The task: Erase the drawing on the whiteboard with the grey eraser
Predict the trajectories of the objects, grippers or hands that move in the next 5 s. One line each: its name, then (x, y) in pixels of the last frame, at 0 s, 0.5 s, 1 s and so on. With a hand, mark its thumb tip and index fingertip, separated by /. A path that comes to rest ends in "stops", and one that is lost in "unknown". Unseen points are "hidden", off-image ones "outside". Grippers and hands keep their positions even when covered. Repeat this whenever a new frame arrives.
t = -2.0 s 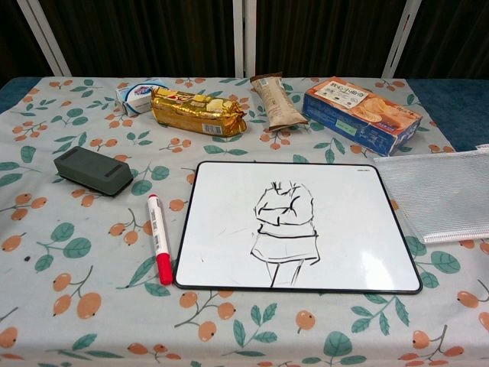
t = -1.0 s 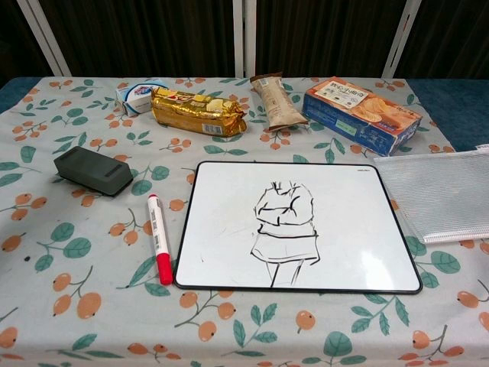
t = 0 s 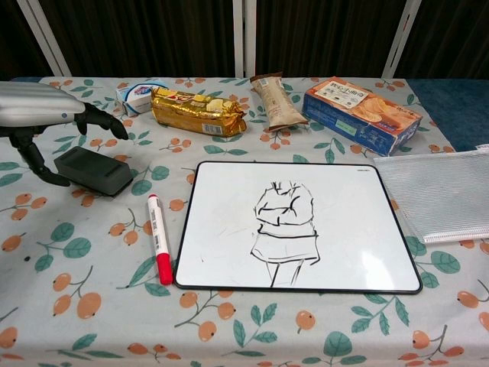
grey eraser: (93, 171) (93, 171) (93, 170) (93, 168) (110, 164) (149, 186) (182, 231) (206, 250) (226, 253) (246, 240) (251, 206)
robot hand: (68, 183)/(125, 138) (85, 184)/(125, 158) (84, 182)/(116, 159) (85, 179)/(110, 157) (101, 176)/(127, 153) (136, 199)/(169, 172) (168, 248)/(208, 217) (194, 267)/(234, 235) (218, 269)/(255, 239) (240, 257)/(273, 228) (245, 223)/(274, 194)

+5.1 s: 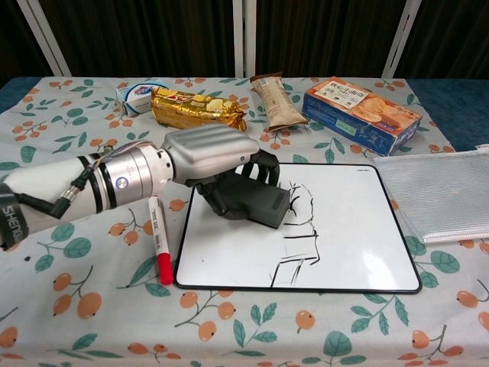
grey eraser: (251, 199) (249, 177) (283, 208) (306, 232) (312, 219) (309, 194) (302, 173) (302, 175) (315, 214) (297, 243) (300, 256)
robot hand: (245, 215)/(274, 186) (248, 191)/(268, 164) (279, 224)/(303, 195) (297, 248)/(327, 219) (306, 233)/(332, 204) (305, 208)/(328, 179) (301, 186)/(320, 158) (301, 189)/(321, 161) (309, 231)/(335, 198) (291, 262)/(322, 226) (295, 275)/(325, 239)

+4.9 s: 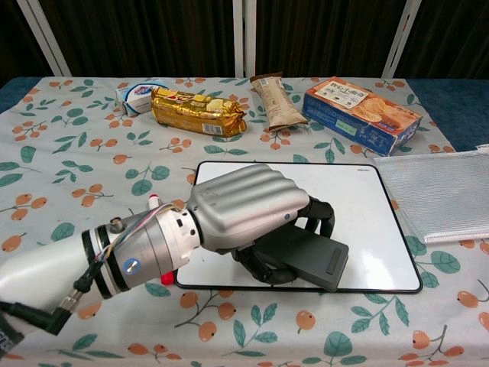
grey eraser: (300, 256) (301, 257) (306, 240) (295, 211) (274, 229) (235, 240) (233, 249) (257, 261) (278, 268) (244, 245) (231, 244)
robot hand: (295, 275)/(325, 239) (296, 275)/(325, 239) (303, 258)/(329, 224) (292, 228)/(316, 194) (269, 248)/(298, 212) (230, 257)/(261, 226) (227, 266)/(259, 234) (250, 279)/(283, 245) (272, 286)/(303, 252) (238, 261)/(270, 229) (225, 260)/(257, 229)

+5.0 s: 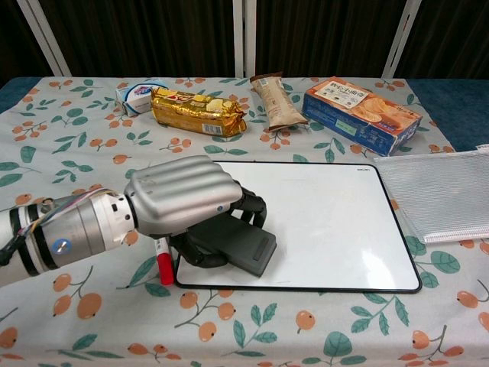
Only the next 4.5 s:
grey eraser: (231, 244) (267, 265) (284, 271) (269, 263) (234, 245) (217, 141) (131, 119) (121, 143) (126, 149) (126, 149)
robot hand: (225, 260)/(257, 229) (261, 283)/(293, 248) (277, 288)/(309, 253) (263, 280)/(294, 246) (229, 261)/(260, 229) (215, 160)/(241, 122) (134, 133)/(148, 103) (118, 158)/(138, 122) (109, 171)/(144, 101) outside

